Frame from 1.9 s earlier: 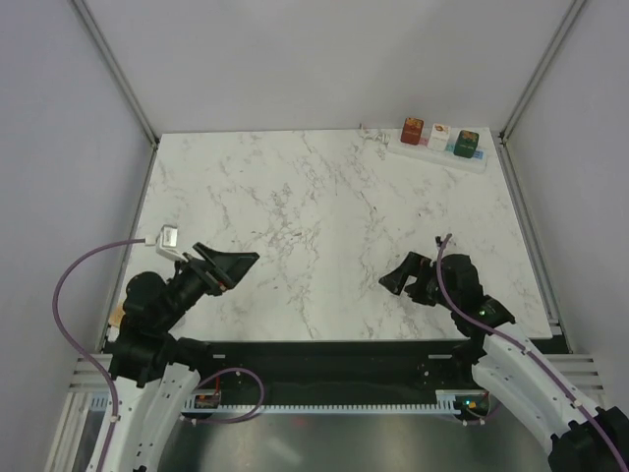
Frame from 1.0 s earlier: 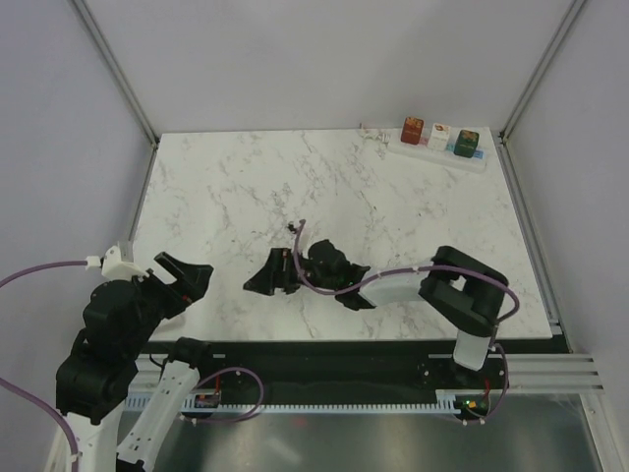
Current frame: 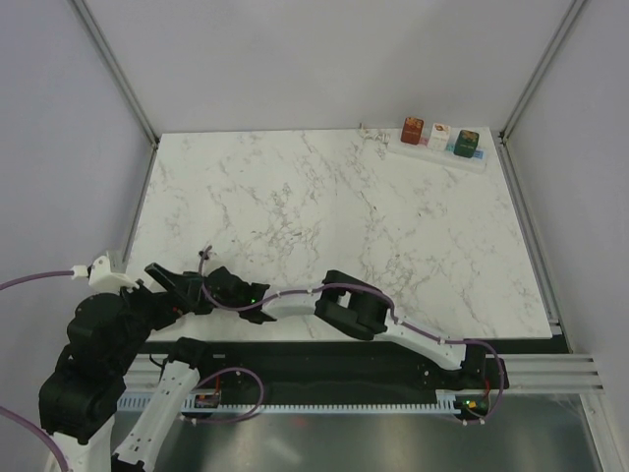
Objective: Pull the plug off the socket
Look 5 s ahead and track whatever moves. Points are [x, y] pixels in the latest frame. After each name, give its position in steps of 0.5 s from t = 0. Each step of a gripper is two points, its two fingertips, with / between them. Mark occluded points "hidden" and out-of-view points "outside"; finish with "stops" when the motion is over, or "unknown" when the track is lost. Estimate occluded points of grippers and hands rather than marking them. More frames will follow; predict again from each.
white triangular socket: [165, 313] [167, 311] [189, 303] [221, 293] [249, 285] [251, 283] [253, 282] [255, 282] [259, 282] [262, 283] [265, 282]
orange cube plug: hidden hidden hidden [201, 300] [228, 292] [230, 290] [232, 288] [235, 289] [241, 289] [247, 294] [255, 295]
robot's left gripper: [170, 291]/[200, 274] [172, 290]/[201, 275] [178, 291]/[207, 276] [195, 287]/[224, 272] [232, 267]/[257, 258] [234, 260]/[263, 253] [230, 256]/[259, 251] [227, 255]/[258, 252] [237, 260]/[263, 258] [237, 264]/[260, 257] [235, 268]/[261, 253]
robot's right gripper: [163, 307]/[180, 307] [168, 300]/[177, 301] [184, 294]/[190, 295] [236, 278]/[243, 278] [267, 271]/[272, 271] [282, 268]/[287, 267] [280, 270]/[288, 268] [280, 270]/[288, 268] [282, 269]/[290, 267] [291, 256]/[303, 256] [301, 260]/[314, 262]

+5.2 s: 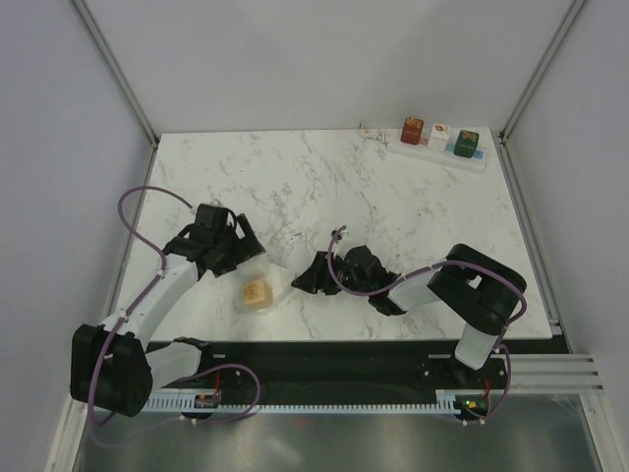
white triangular socket: [266, 281] [266, 281] [266, 281] [266, 281] [264, 280] [263, 279] [268, 278] [272, 278] [282, 275] [289, 271] [293, 266]
orange cube plug: [258, 294] [258, 294] [258, 294] [258, 294] [256, 293] [255, 293] [260, 293] [264, 293] [275, 290] [286, 287] [294, 289]
white cube plug: [253, 262] [254, 262] [254, 262] [254, 262] [252, 260] [252, 259] [256, 259] [261, 259] [272, 256] [284, 257] [310, 267]
robot's left gripper: [236, 265]/[262, 250] [244, 270]/[266, 258] [245, 270]/[265, 259] [245, 271]/[264, 260] [243, 268]/[264, 258] [243, 266]/[265, 259] [248, 267]/[269, 261] [254, 267]/[275, 261] [264, 264]/[285, 258] [269, 260]/[289, 253] [277, 257]/[277, 257]
robot's right gripper: [293, 282]/[306, 282] [285, 284]/[298, 285] [285, 284]/[295, 286] [283, 284]/[291, 285] [280, 282]/[287, 285] [279, 283]/[286, 286] [287, 282]/[293, 284] [291, 281]/[298, 283] [301, 278]/[307, 282] [305, 272]/[310, 274] [311, 276]/[311, 276]

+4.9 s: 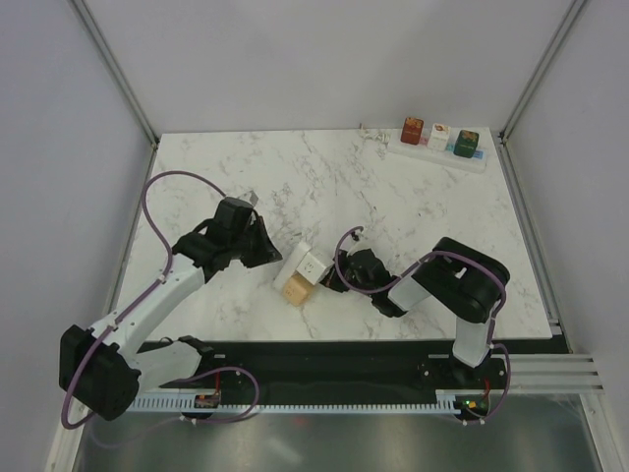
white triangular socket: [293, 266] [291, 264] [291, 264] [291, 264] [290, 263] [284, 261] [280, 259] [276, 254] [271, 242] [262, 229] [262, 228]
orange cube plug: [297, 289] [279, 286] [279, 287] [279, 288] [277, 287] [273, 280] [279, 270] [279, 265] [269, 253] [252, 238] [252, 236]
white cube plug: [313, 266] [299, 268] [299, 269] [298, 269] [299, 268] [298, 260] [294, 246] [282, 236] [271, 222] [248, 209] [248, 207]
robot's left gripper: [279, 256]/[279, 256] [262, 262]/[283, 257] [265, 268]/[290, 267] [278, 261]/[307, 277] [284, 250]/[305, 278] [279, 243]/[299, 270] [285, 241]/[300, 258] [273, 234]/[291, 243] [253, 227]/[269, 224] [227, 229]/[253, 221] [230, 212]/[257, 207]
robot's right gripper: [312, 275]/[312, 275] [304, 275]/[304, 275] [308, 271]/[308, 271] [325, 258]/[325, 258] [330, 253]/[330, 253] [329, 253]/[329, 253] [328, 254]/[328, 254] [321, 260]/[321, 260] [314, 260]/[316, 261] [304, 258]/[311, 259] [285, 228]/[296, 231]

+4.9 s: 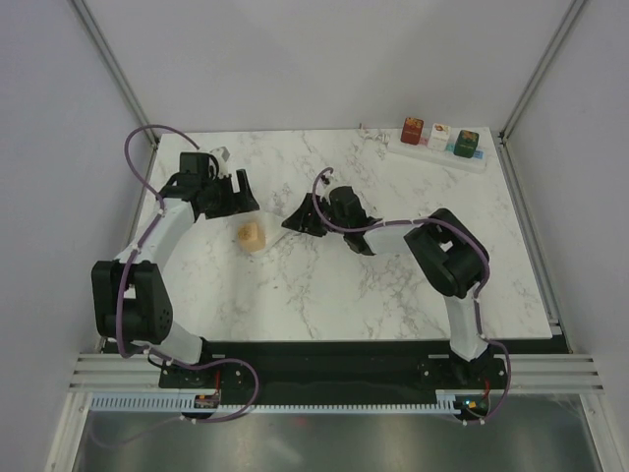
white triangular socket: [262, 228] [262, 228] [262, 228] [262, 229] [267, 234] [270, 237] [270, 236] [278, 237] [284, 236] [285, 235] [290, 237]
orange cube plug: [252, 236] [252, 236] [252, 236] [250, 237] [258, 243] [263, 245] [263, 244] [269, 245] [274, 244] stops
white cube plug: [248, 207] [248, 207] [249, 207] [250, 208] [256, 214] [260, 215] [262, 215] [268, 215] [273, 215] [273, 214] [281, 217]
robot's left gripper: [231, 212]/[257, 207] [227, 216]/[255, 211] [231, 215]/[259, 210] [233, 214]/[262, 210] [236, 218]/[266, 216] [253, 221]/[272, 218] [253, 218]/[272, 217] [261, 216]/[279, 216] [266, 214]/[285, 216] [266, 213]/[286, 216] [274, 212]/[296, 219]
robot's right gripper: [284, 225]/[295, 227] [278, 243]/[287, 246] [274, 234]/[282, 240] [273, 231]/[278, 235] [285, 240]/[290, 244] [287, 239]/[292, 243] [288, 237]/[293, 241] [295, 240]/[299, 244] [299, 240]/[304, 244] [300, 240]/[304, 244] [305, 240]/[308, 244]

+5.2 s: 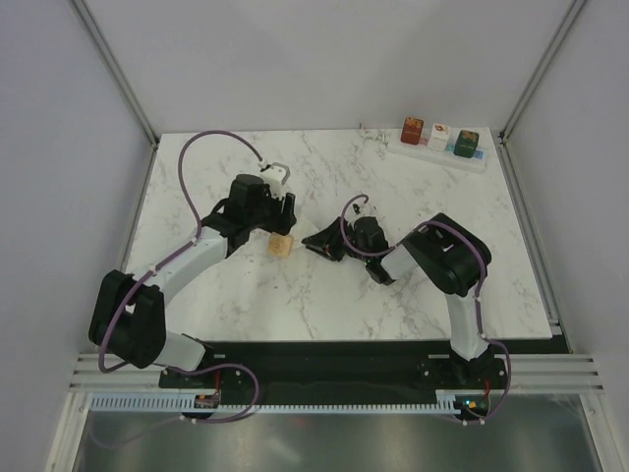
white triangular socket: [293, 238] [295, 242] [297, 246] [299, 251] [298, 251] [294, 254] [287, 260] [284, 260] [285, 255] stops
orange cube plug: [280, 245] [280, 247] [279, 250] [279, 253] [277, 252] [272, 255] [265, 259] [264, 257] [264, 251] stops
white cube plug: [285, 218] [288, 221] [291, 224] [294, 227] [296, 229] [293, 234] [287, 241] [289, 240] [292, 218] [302, 197] [306, 202]
robot's left gripper: [276, 213]/[296, 221] [280, 213]/[299, 222] [285, 219]/[301, 230] [287, 223]/[302, 235] [282, 227]/[303, 242] [285, 231]/[301, 242] [275, 229]/[292, 242] [274, 232]/[290, 249] [284, 222]/[301, 235] [288, 193]/[306, 195] [300, 212]/[315, 205]
robot's right gripper: [306, 241]/[309, 244] [318, 243]/[320, 245] [316, 217]/[332, 215] [309, 245]/[315, 246] [308, 246]/[310, 247] [308, 246]/[311, 248] [300, 250]/[301, 253] [292, 256]/[294, 259] [297, 253]/[299, 257] stops

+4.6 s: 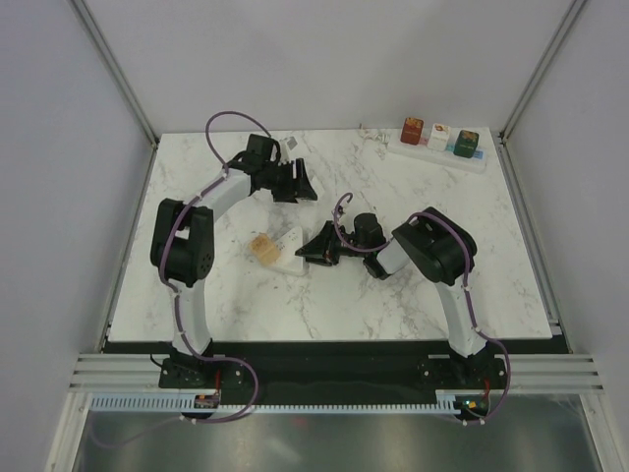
white triangular socket: [285, 253] [285, 253] [285, 253] [282, 252] [279, 252] [279, 252] [281, 253] [278, 254] [274, 254] [275, 243] [280, 231]
orange cube plug: [264, 249] [264, 249] [264, 249] [261, 253] [259, 256] [258, 257] [260, 260] [257, 262] [251, 261] [251, 248] [255, 233]
white cube plug: [306, 193] [306, 206] stops
robot's left gripper: [300, 200]/[316, 198] [296, 211]/[317, 201] [251, 190]/[281, 189] [241, 256]/[269, 244] [247, 267]/[270, 247] [253, 261]/[267, 248] [255, 266]/[269, 253] [252, 268]/[266, 255] [245, 263]/[261, 251] [245, 259]/[261, 247] [250, 249]/[264, 237]
robot's right gripper: [298, 254]/[301, 258] [298, 254]/[301, 257] [298, 254]/[301, 257] [294, 254]/[298, 257] [292, 255]/[296, 257] [291, 255]/[295, 256] [280, 264]/[286, 265] [275, 264]/[281, 264] [270, 260]/[274, 260] [270, 253]/[275, 252] [275, 242]/[280, 242]

